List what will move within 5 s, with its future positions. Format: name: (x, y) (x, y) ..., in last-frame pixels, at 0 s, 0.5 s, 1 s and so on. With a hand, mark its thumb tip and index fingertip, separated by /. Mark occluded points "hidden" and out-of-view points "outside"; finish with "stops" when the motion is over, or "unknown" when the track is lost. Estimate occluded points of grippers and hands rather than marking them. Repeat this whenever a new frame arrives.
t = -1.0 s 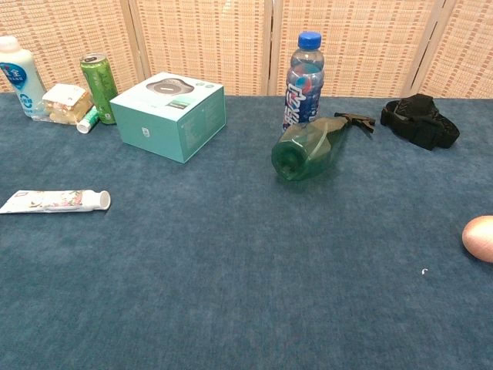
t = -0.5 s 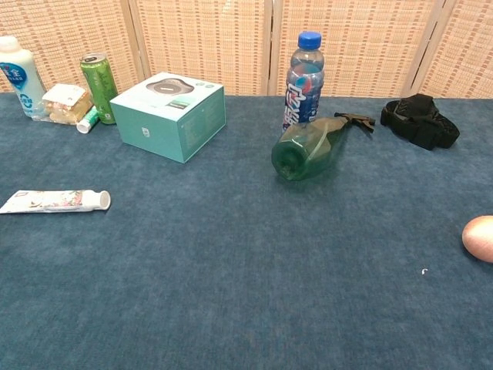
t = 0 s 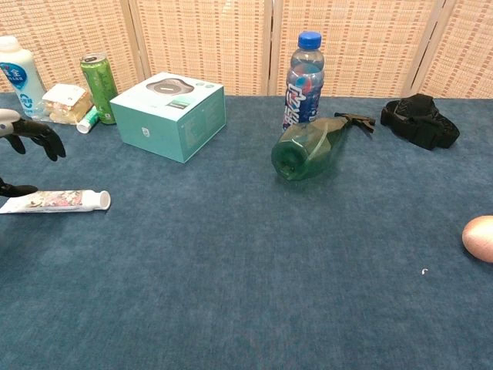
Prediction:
white floral toothpaste tube: (55, 201) (55, 201) (55, 201) (55, 202) (55, 203) (64, 194) (92, 162) (128, 138) (155, 138) (168, 136) (176, 136)
left hand: (37, 189)/(63, 156) (54, 200)/(76, 172) (52, 214)/(73, 186) (57, 214)/(73, 191) (60, 212)/(72, 193) (70, 199)/(76, 181) (94, 165)/(98, 142) (127, 140)/(134, 109) (153, 142)/(160, 107) (166, 140)/(173, 104) (173, 141)/(181, 104)
right hand: outside outside outside outside outside outside outside (383, 71)/(340, 20) (278, 95)/(234, 53) (237, 109)/(194, 71) (222, 114)/(186, 82)

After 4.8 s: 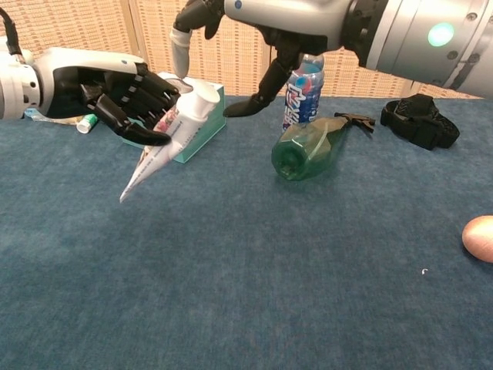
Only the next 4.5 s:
white floral toothpaste tube: (173, 134) (180, 138) (179, 140) (172, 136) (165, 133) (156, 130) (144, 136) (126, 168) (110, 197) (108, 207)
left hand: (170, 140)/(178, 103) (176, 144)/(186, 106) (179, 143)/(185, 104) (172, 138)/(178, 102) (164, 134)/(171, 101) (155, 128)/(162, 95) (145, 133)/(152, 103) (127, 168)/(137, 144) (96, 174)/(116, 159) outside
right hand: (224, 113)/(182, 76) (218, 115)/(191, 89) (212, 109)/(192, 85) (212, 105)/(195, 79) (213, 99)/(199, 75) (216, 98)/(210, 82) (233, 87)/(237, 73) (288, 53)/(298, 38) (385, 29)/(398, 14) outside

